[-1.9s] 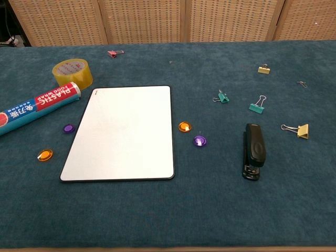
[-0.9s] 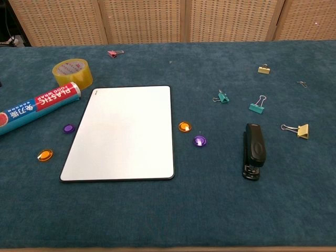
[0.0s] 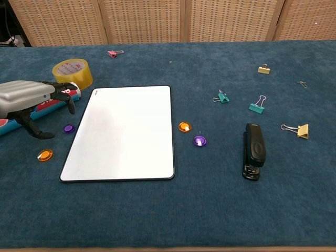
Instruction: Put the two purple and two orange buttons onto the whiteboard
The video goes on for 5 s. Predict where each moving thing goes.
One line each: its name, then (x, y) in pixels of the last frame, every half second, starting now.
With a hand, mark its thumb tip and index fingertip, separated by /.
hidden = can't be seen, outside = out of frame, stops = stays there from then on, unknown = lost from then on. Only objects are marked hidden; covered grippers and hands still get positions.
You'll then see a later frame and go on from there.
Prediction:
purple button: (69, 129) (69, 129) (69, 129) (69, 129) (69, 127) (70, 122) (85, 115) (100, 116) (106, 122) stops
left robot hand: (54, 135)/(73, 113) (62, 137)/(79, 116) (60, 137)/(73, 122) (62, 137)/(75, 122) (64, 131)/(73, 121) (65, 126)/(75, 116) (80, 120)/(89, 109) (95, 121)/(104, 111) (100, 125)/(113, 109) (86, 119)/(101, 98) outside

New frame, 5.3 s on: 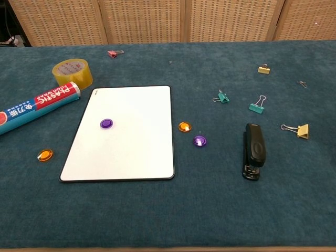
right robot hand: outside (237, 123)/(209, 79) (209, 126)/(190, 96) (197, 129)/(183, 106) (191, 131)/(180, 113) (189, 133)/(181, 117) (189, 134)/(182, 119) (187, 134)/(181, 121) (185, 134)/(180, 123) (183, 134)/(180, 123) (181, 129)/(177, 119)

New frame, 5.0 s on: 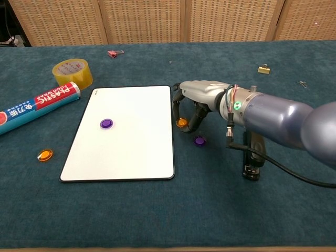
orange button: (182, 122) (158, 129) (144, 153) (141, 158) stops
right robot hand: (181, 129)/(177, 119) (156, 137)/(152, 126) (142, 161)/(137, 149) (139, 166)/(135, 154) (137, 165)/(128, 149) (153, 150)/(138, 126) (188, 145)/(172, 118) (203, 148)/(191, 125) (202, 149)/(194, 132) (201, 145)/(194, 133) (199, 147)/(193, 135)

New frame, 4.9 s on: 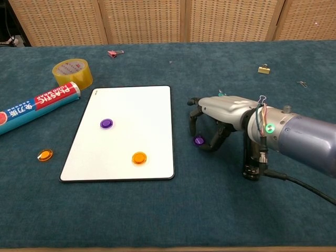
purple button: (199, 141) (199, 141) (198, 140) (190, 132) (157, 114) (144, 117) (141, 118) (146, 120) stops
right robot hand: (200, 146)/(193, 135) (199, 147)/(193, 137) (198, 147)/(193, 137) (190, 139)/(185, 129) (157, 121)/(152, 110) (144, 123)/(140, 112) (140, 125)/(137, 115) (146, 126)/(141, 114) (150, 115)/(141, 99) (195, 99)/(178, 62) (258, 91)/(233, 29)

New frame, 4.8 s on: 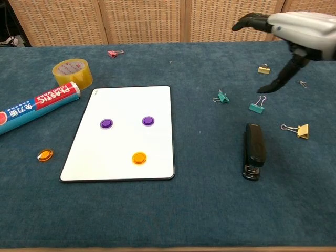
orange button: (45, 155) (45, 155) (45, 155) (45, 155) (45, 155) (45, 155) (45, 155) (45, 155) (44, 157) (43, 153) (52, 146)
left robot hand: outside (0, 144)/(16, 97) (17, 164)/(45, 125) (28, 167)/(48, 141) (37, 164)/(54, 142) (38, 161)/(52, 143) (38, 164)/(51, 148) (39, 165)/(51, 149) (40, 164)/(49, 152) (39, 160)/(48, 147) (48, 153)/(57, 140)

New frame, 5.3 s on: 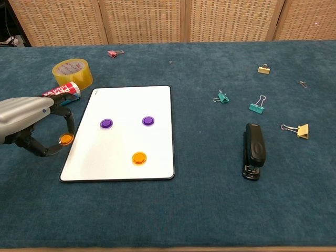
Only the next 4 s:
orange button: (66, 139) (96, 148) (98, 156) (95, 158) (93, 159) stops
left robot hand: (61, 146)/(71, 133) (92, 155)/(102, 142) (93, 164)/(103, 151) (91, 166)/(100, 152) (88, 166)/(98, 153) (86, 166)/(104, 136) (77, 153)/(98, 108) (42, 140)/(67, 72) outside

